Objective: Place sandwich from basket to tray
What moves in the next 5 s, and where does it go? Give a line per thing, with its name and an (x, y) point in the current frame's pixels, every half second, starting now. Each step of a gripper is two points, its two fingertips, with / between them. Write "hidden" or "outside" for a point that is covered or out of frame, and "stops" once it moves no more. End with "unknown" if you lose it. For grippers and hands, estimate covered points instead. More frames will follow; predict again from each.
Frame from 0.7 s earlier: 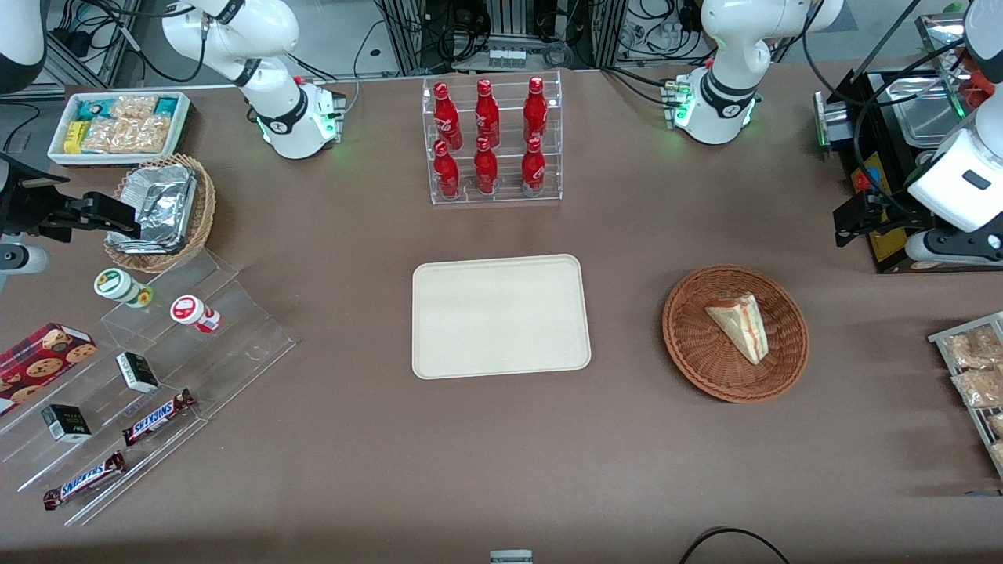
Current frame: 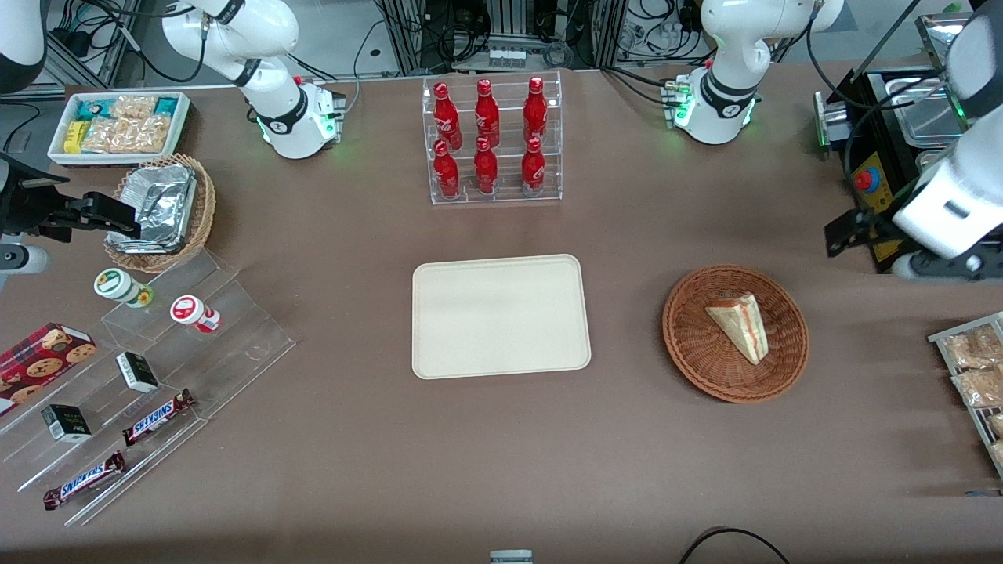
triangular sandwich: (741, 326) (741, 326) (741, 326) (742, 327) (735, 328) (684, 319) (574, 319) (529, 324) (508, 321) stops
gripper: (830, 255)/(895, 256) (755, 319)/(800, 306) (736, 320)/(775, 304) (728, 322)/(758, 309) (741, 318)/(753, 313) (679, 297)/(688, 295) (567, 286)/(574, 286) (525, 302)/(532, 302) (506, 303)/(512, 303) (497, 307)/(521, 308) (511, 307)/(561, 303)

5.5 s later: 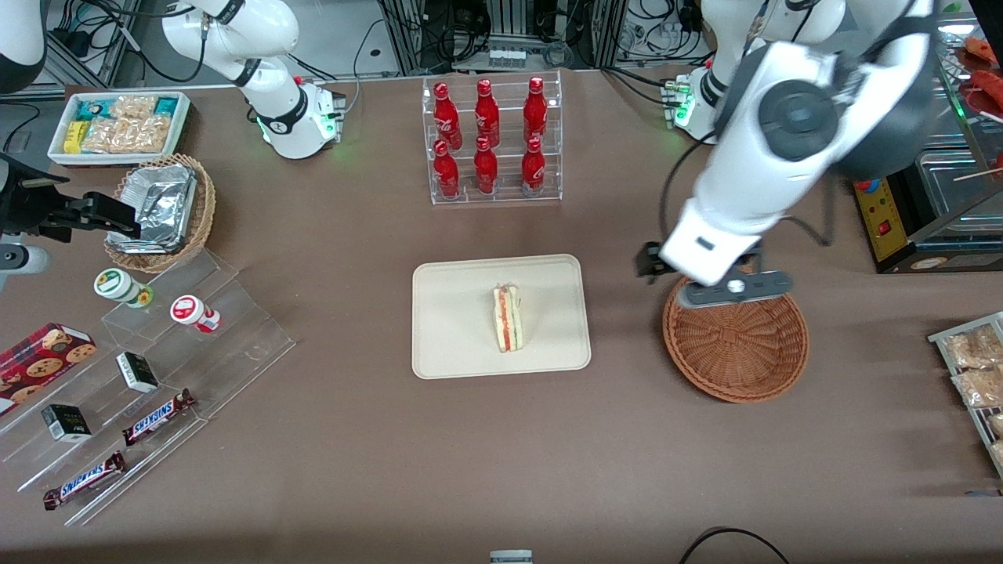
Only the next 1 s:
gripper: (654, 279)/(712, 272) (773, 252)/(836, 250) (818, 237)/(883, 238)

